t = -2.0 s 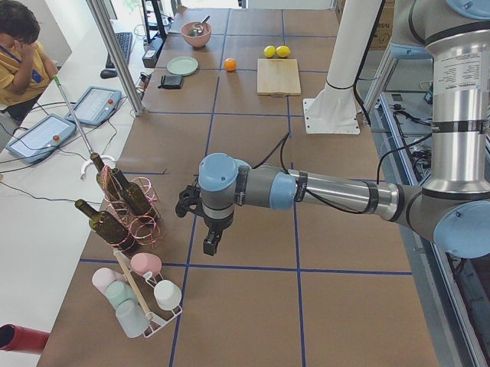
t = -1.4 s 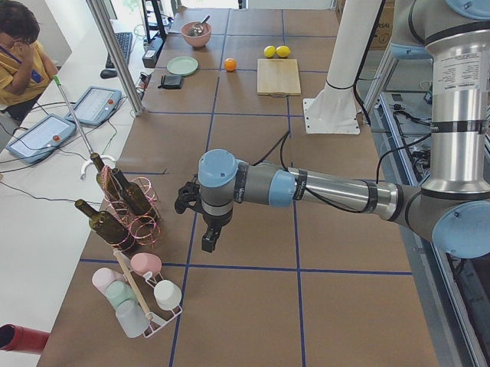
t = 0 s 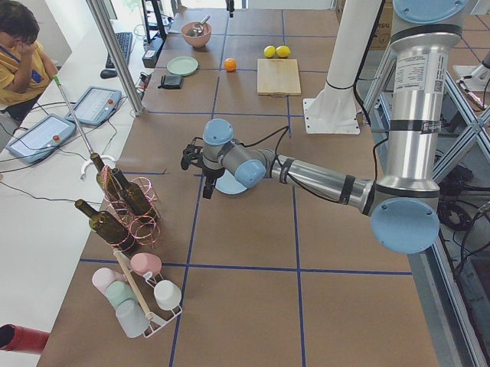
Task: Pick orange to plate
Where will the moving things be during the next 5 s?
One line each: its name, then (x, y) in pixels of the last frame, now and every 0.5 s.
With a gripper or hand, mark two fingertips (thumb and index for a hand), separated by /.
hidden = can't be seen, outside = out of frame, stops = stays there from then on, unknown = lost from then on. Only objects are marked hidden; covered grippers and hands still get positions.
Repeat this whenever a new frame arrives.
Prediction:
light blue plate: (232, 177) (232, 177) (232, 177) (232, 176) (228, 160) (223, 134) (221, 116) (224, 113) stops
human hand on the left: (21, 47)/(18, 41) (29, 67)/(29, 63) (37, 87)/(41, 85) (40, 93)/(44, 92) (40, 94)/(44, 92) (38, 97)/(41, 98) (34, 103)/(31, 111) (28, 109)/(22, 119) outside outside outside
robot's left gripper: (207, 196)/(214, 176) (221, 200)/(225, 181) (229, 199)/(231, 183) (229, 196)/(230, 189) (228, 180)/(228, 179) (215, 141)/(215, 141) (219, 127)/(219, 127) (224, 125)/(224, 124) (219, 131)/(220, 120) (198, 150)/(206, 135) (180, 203)/(194, 186)
robot's right gripper: (230, 18)/(227, 11) (230, 19)/(227, 13) (230, 20)/(227, 13) (230, 20)/(227, 13) (230, 20)/(227, 13) (230, 20)/(227, 13) (230, 20)/(227, 13) (230, 20)/(227, 13) (230, 20)/(227, 13) (228, 22)/(226, 15) (224, 29)/(222, 23)

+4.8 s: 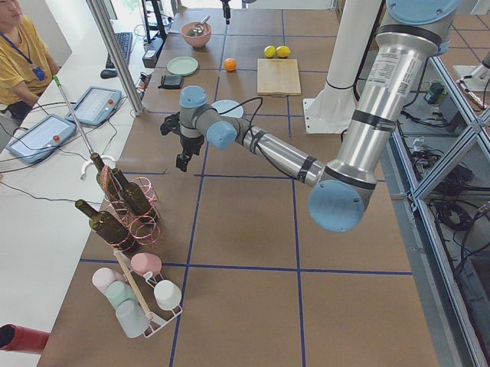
orange: (230, 64) (230, 64) (230, 64) (230, 64) (229, 65) (226, 69) (223, 73) (222, 82) (225, 98) (227, 109) (227, 110)
robot's left gripper: (184, 172)/(196, 157) (191, 239)/(205, 217) (206, 257)/(215, 231) (206, 255)/(215, 229) (206, 255)/(215, 229) stops
robot's right gripper: (226, 25)/(224, 18) (224, 36)/(222, 30) (226, 48)/(224, 41) (225, 63)/(223, 55) (228, 68)/(226, 60) (230, 71)/(228, 64) (224, 73)/(222, 66) (221, 89)/(221, 81) (223, 112)/(225, 103) (225, 115)/(226, 106) (212, 102)/(215, 92)

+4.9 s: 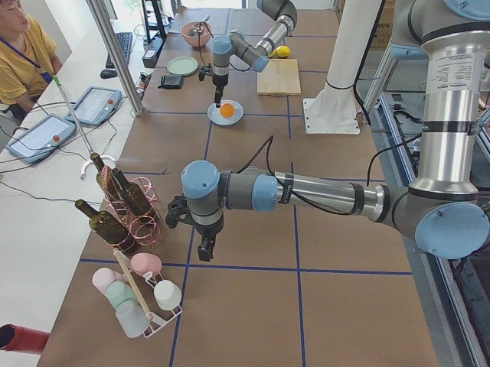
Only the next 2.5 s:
robot's right gripper: (217, 108)/(219, 97) (197, 62)/(197, 53) (205, 20)/(201, 14) (226, 9)/(223, 3) (231, 4)/outside (231, 6)/outside

